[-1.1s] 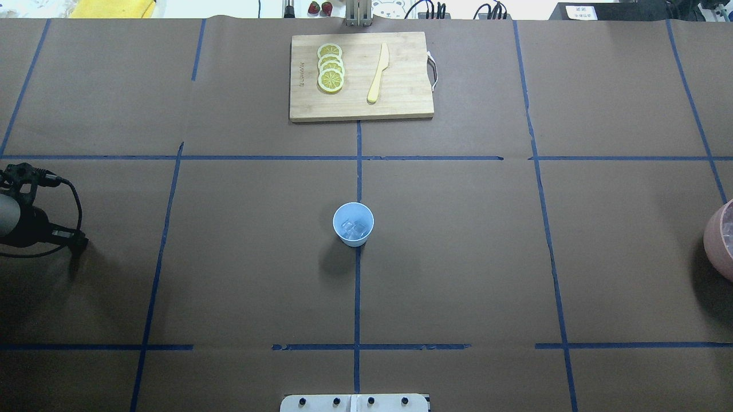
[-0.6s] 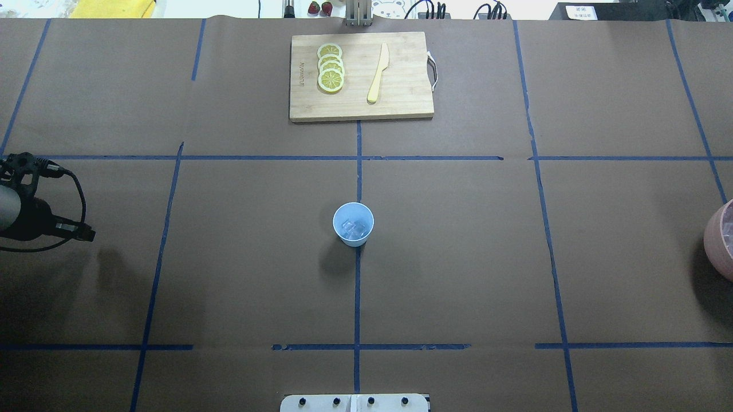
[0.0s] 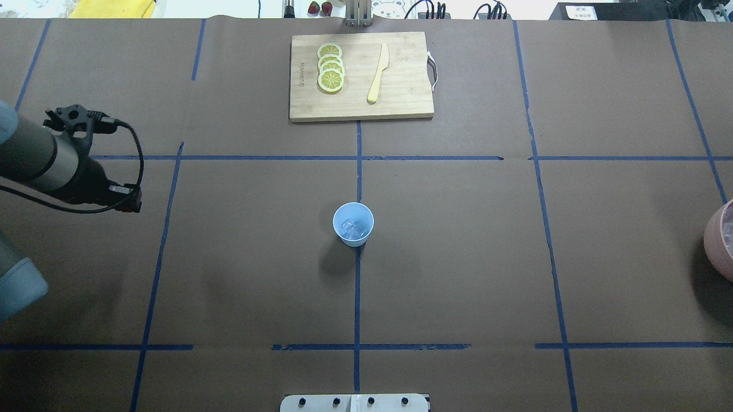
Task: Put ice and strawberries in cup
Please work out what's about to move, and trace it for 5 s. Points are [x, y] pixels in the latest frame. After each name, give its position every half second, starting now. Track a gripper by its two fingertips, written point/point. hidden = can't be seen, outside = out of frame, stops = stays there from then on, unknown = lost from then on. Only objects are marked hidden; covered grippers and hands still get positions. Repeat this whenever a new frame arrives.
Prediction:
red strawberry: hidden [223, 202] [316, 213] [356, 214] [358, 216] [352, 219] stops
black robot gripper: [121, 206]/[137, 206] [214, 203]/[232, 203] [307, 214]/[325, 212] [347, 216]/[366, 212] [335, 214]/[359, 211] [295, 210]/[334, 206] [181, 179]/[223, 183] [36, 138]/[78, 153] outside outside outside

